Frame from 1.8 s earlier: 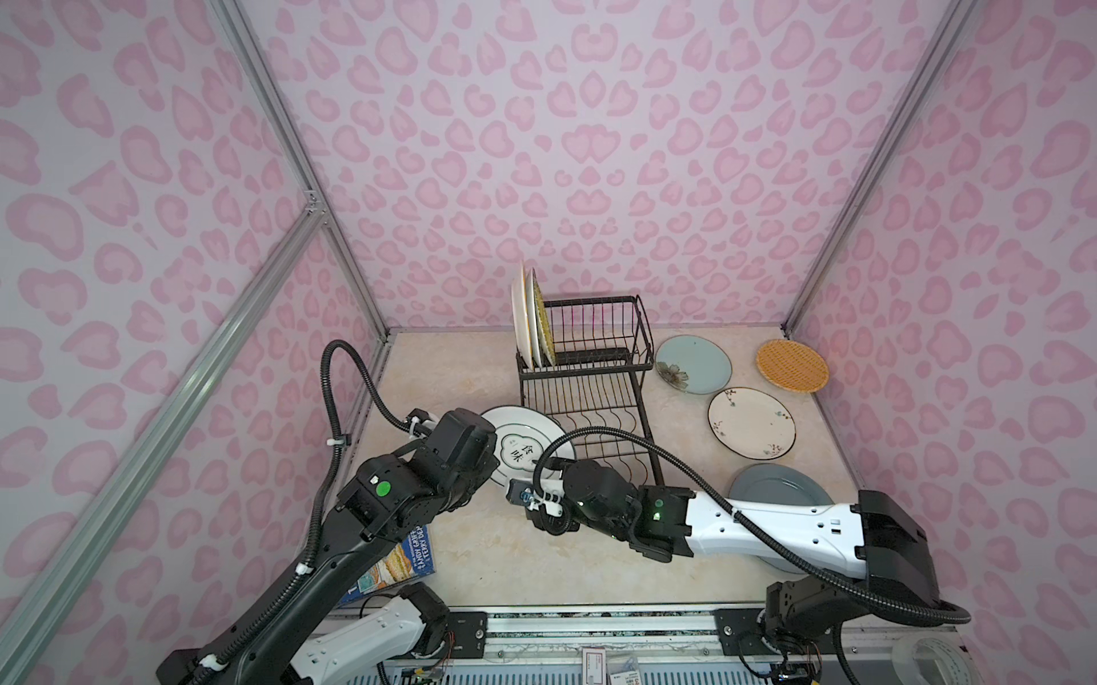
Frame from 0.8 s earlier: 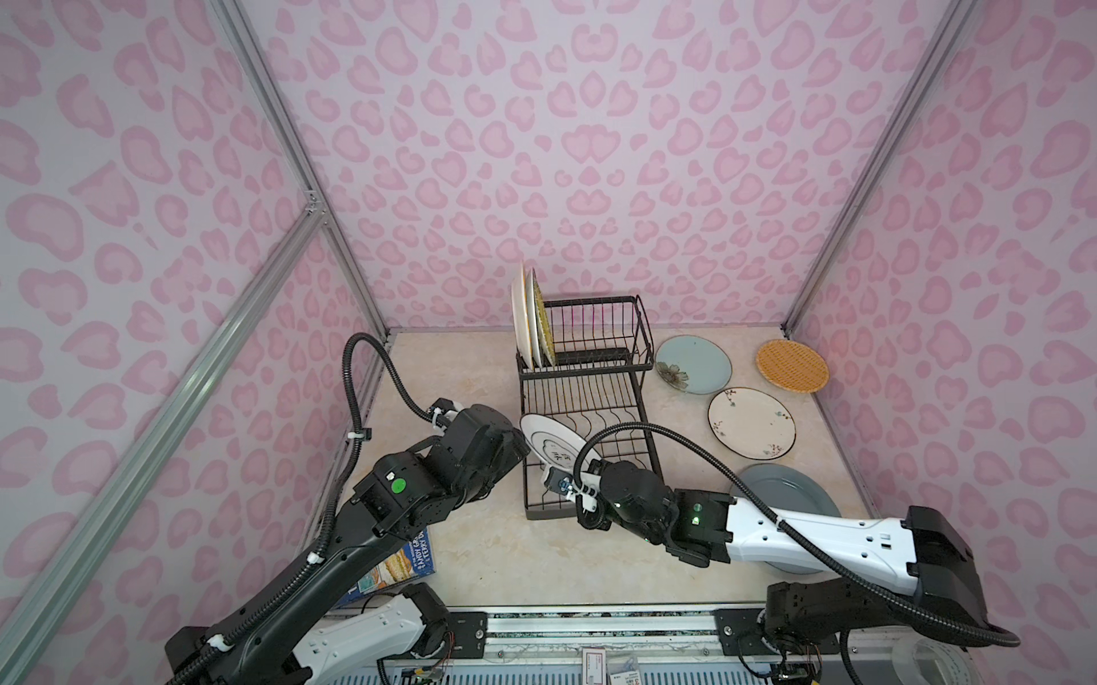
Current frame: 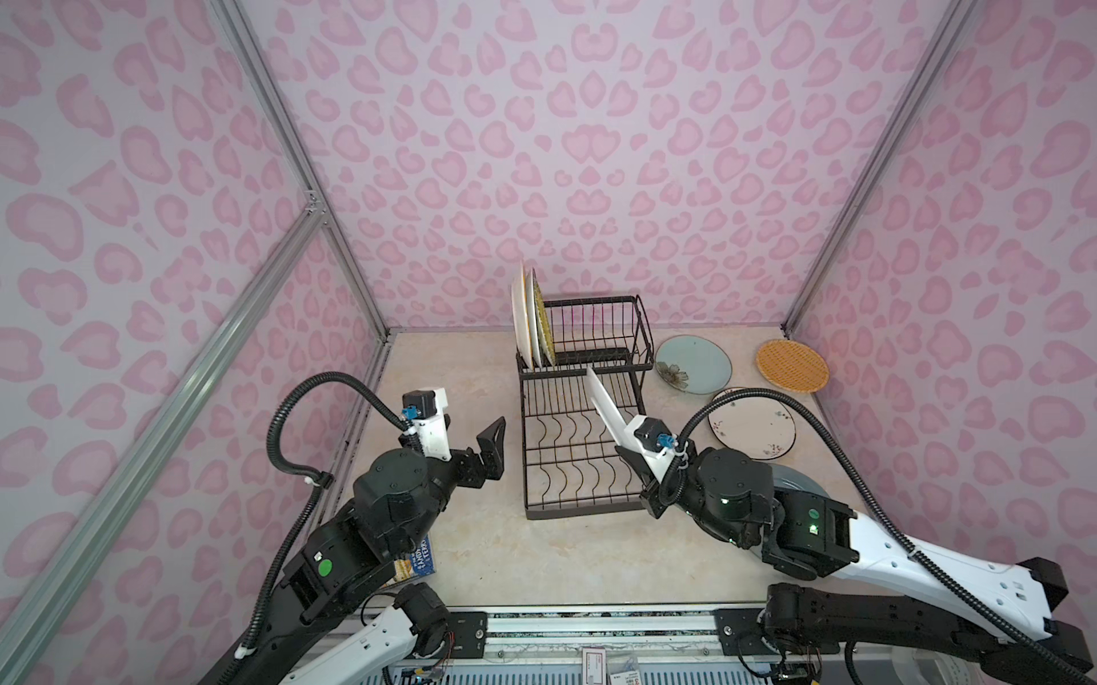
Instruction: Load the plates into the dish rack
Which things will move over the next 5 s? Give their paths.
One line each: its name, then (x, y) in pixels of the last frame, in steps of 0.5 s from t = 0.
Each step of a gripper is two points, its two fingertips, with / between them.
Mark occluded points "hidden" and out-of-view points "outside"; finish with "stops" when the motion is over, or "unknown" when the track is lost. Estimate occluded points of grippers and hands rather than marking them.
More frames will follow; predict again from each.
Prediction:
white plate with black markings: (609, 416) (612, 346) (592, 292) (570, 281) (567, 296) (566, 303) (564, 308) (564, 313) stops
robot's left gripper: (452, 416)/(504, 420) (464, 433)/(514, 447) (435, 472)/(482, 479) (444, 476)/(490, 485) stops
robot's right gripper: (619, 446)/(621, 443) (627, 363)/(631, 361) (589, 299)/(592, 298) (564, 282)/(566, 282) (561, 294)/(564, 294) (559, 299)/(562, 299) (558, 304)/(560, 304) (556, 313)/(559, 313) (550, 303)/(564, 303) (551, 296)/(573, 295) (582, 309)/(611, 306)

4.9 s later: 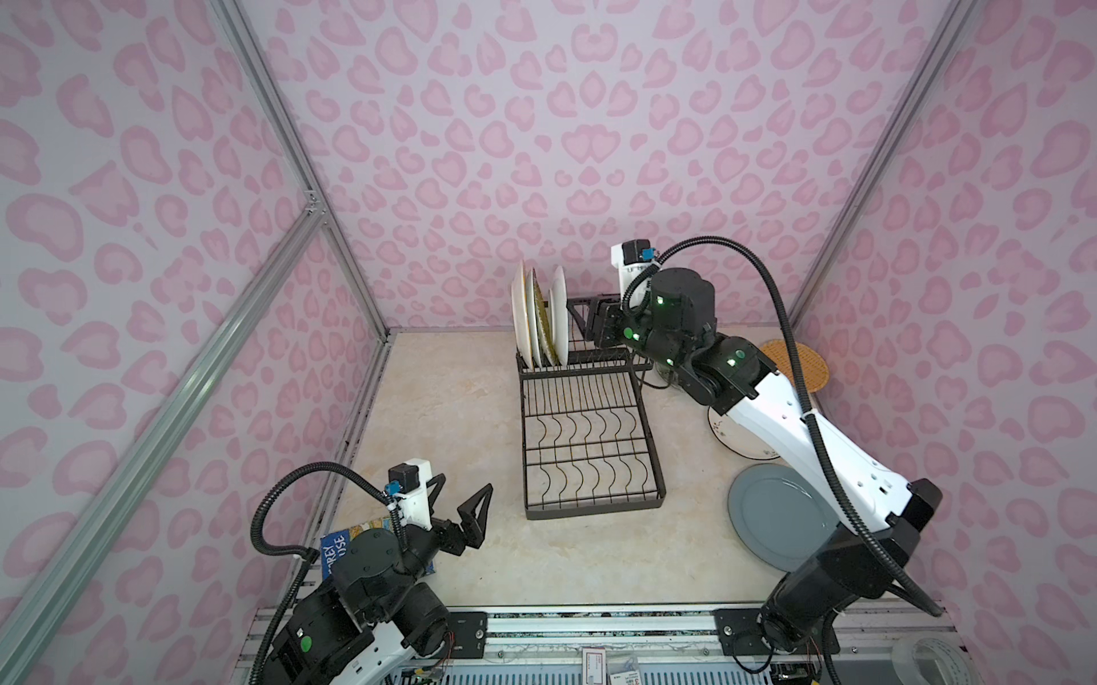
white plate with black markings: (559, 315) (559, 315) (559, 315) (559, 315) (558, 315) (547, 315) (518, 313) stops
black wire dish rack: (588, 408) (588, 408) (588, 408) (588, 408) (587, 408) (576, 407) (550, 403) stops
robot's left gripper: (446, 476)/(491, 486) (471, 476)/(517, 482) (499, 485)/(544, 482) (504, 481)/(535, 473) (520, 468)/(530, 466) (512, 464)/(514, 464) (487, 460)/(489, 459) (473, 446)/(498, 438) (454, 444)/(500, 437) (472, 471)/(513, 474) (479, 474)/(519, 480)
robot's right gripper: (571, 302)/(598, 299) (658, 381)/(688, 378) (667, 442)/(694, 446) (649, 454)/(670, 458) (638, 453)/(654, 456) (625, 452)/(641, 454) (597, 448)/(614, 450) (598, 423)/(621, 425) (662, 422)/(691, 427) (742, 449)/(781, 475) (818, 485)/(846, 533)

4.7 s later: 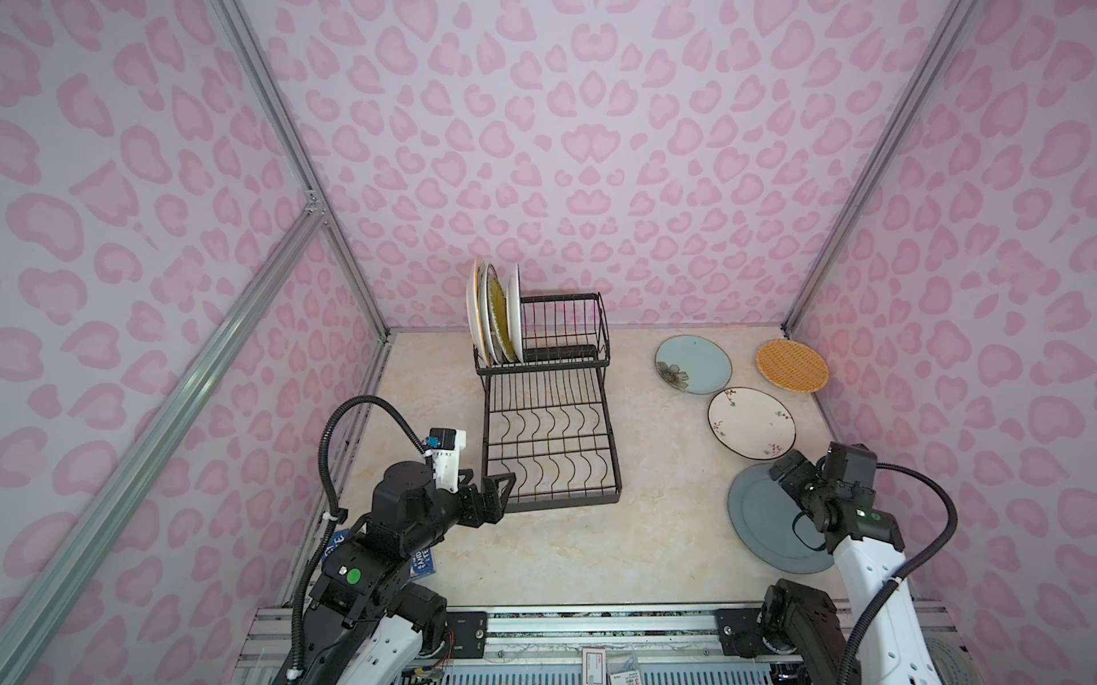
large gray-blue plate: (785, 517) (785, 517) (782, 515) (762, 507) (727, 493) (702, 481) (679, 469) (666, 463) (665, 462) (665, 460) (683, 444)
robot's right gripper: (778, 463)/(814, 500) (823, 502)/(845, 552) (824, 511)/(837, 562) (800, 495)/(817, 541) (754, 481)/(779, 518) (721, 481)/(747, 508) (706, 473)/(723, 491) (696, 469)/(705, 479) (695, 469)/(701, 476) (697, 468)/(698, 470) (718, 452)/(719, 454)

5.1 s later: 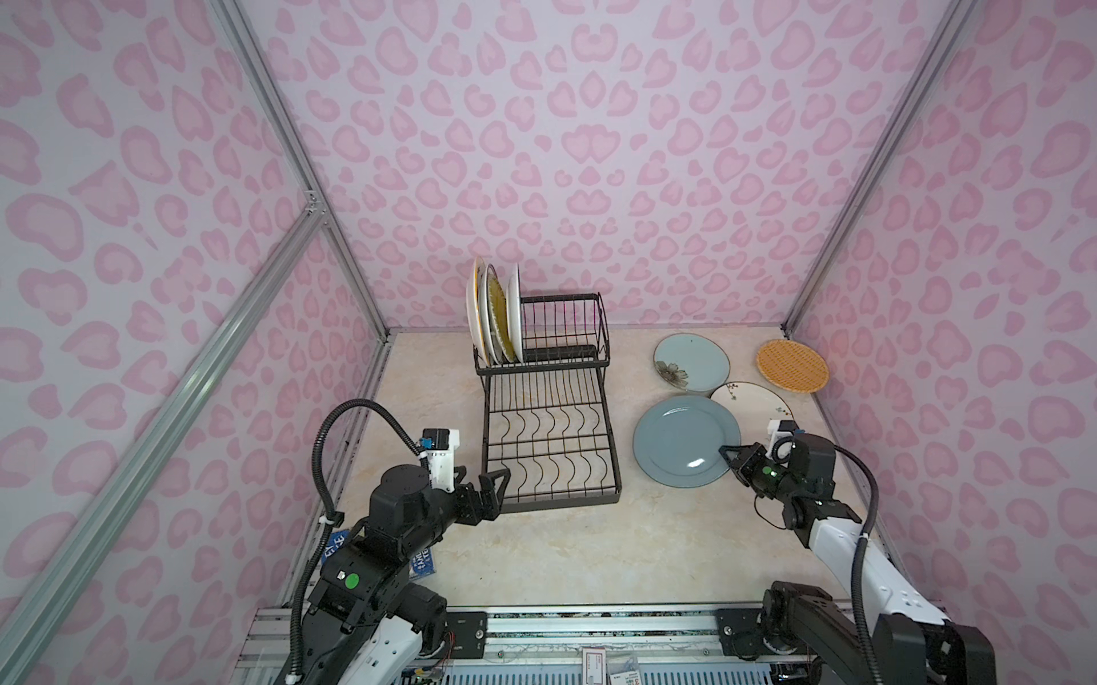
large gray-blue plate: (687, 440) (692, 425) (663, 433) (641, 442) (640, 444) (639, 440) (628, 447) (596, 454) (560, 430) (567, 360) (560, 324)
robot's left gripper: (467, 469)/(509, 472) (469, 470)/(510, 475) (508, 482)/(538, 482) (563, 482)/(589, 483) (586, 459)/(602, 456) (601, 451)/(605, 449) (595, 451)/(596, 450) (558, 463)/(560, 462) (520, 443)/(522, 443) (526, 371)/(529, 371) (534, 318)/(539, 318)
robot's right gripper: (722, 449)/(723, 450) (730, 435)/(731, 437) (703, 438)/(704, 440) (683, 443)/(684, 444) (682, 445)/(683, 446) (683, 444)/(683, 445) (682, 442)/(683, 444) (683, 424)/(688, 433) (677, 428)/(689, 438) (670, 456)/(688, 462) (658, 472)/(679, 470)

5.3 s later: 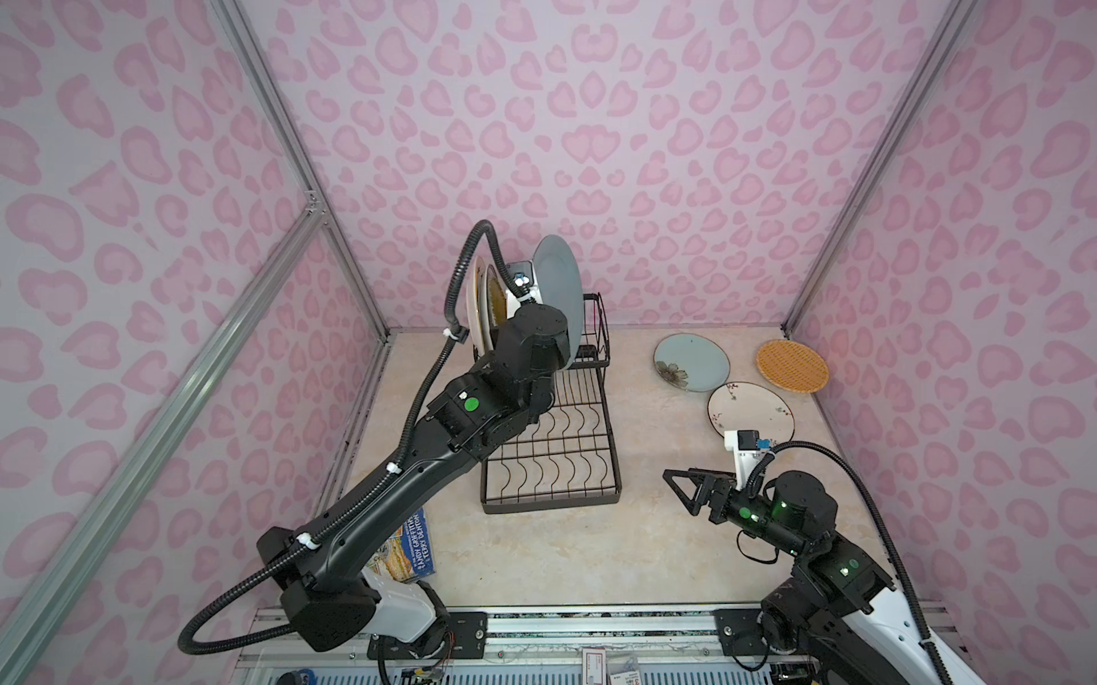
large gray-blue plate: (555, 303) (547, 288) (538, 295) (540, 302) (539, 306) (537, 306) (532, 305) (530, 307) (529, 307) (525, 309) hidden

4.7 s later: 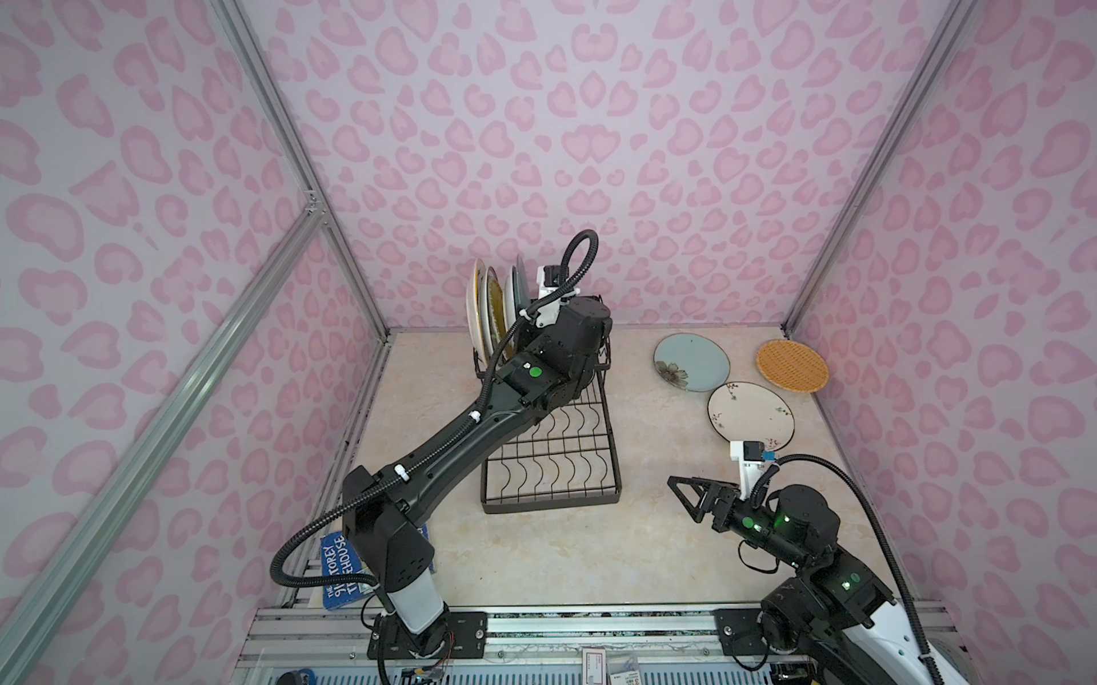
cream floral plate with dark rim: (751, 416) (751, 416) (751, 416) (751, 416) (751, 416) (751, 416) (750, 415) (749, 413) (747, 414) (743, 416) (718, 413)
robot's left gripper: (520, 307)/(534, 306) (519, 286)/(539, 286) (507, 316)/(568, 327) (535, 411)/(577, 440) (564, 439)/(599, 467) (576, 449)/(607, 479) (581, 452)/(610, 483) (577, 450)/(607, 481) (574, 447)/(604, 478) (570, 444)/(600, 474) (559, 437)/(593, 466)
robot's right gripper: (669, 480)/(689, 481) (675, 472)/(697, 473) (673, 450)/(698, 452) (680, 427)/(708, 436) (712, 419)/(739, 443) (763, 433)/(781, 467) (763, 435)/(773, 461) (763, 435)/(765, 450) (762, 442)/(762, 444) (764, 447)/(764, 449) (747, 438)/(747, 439)

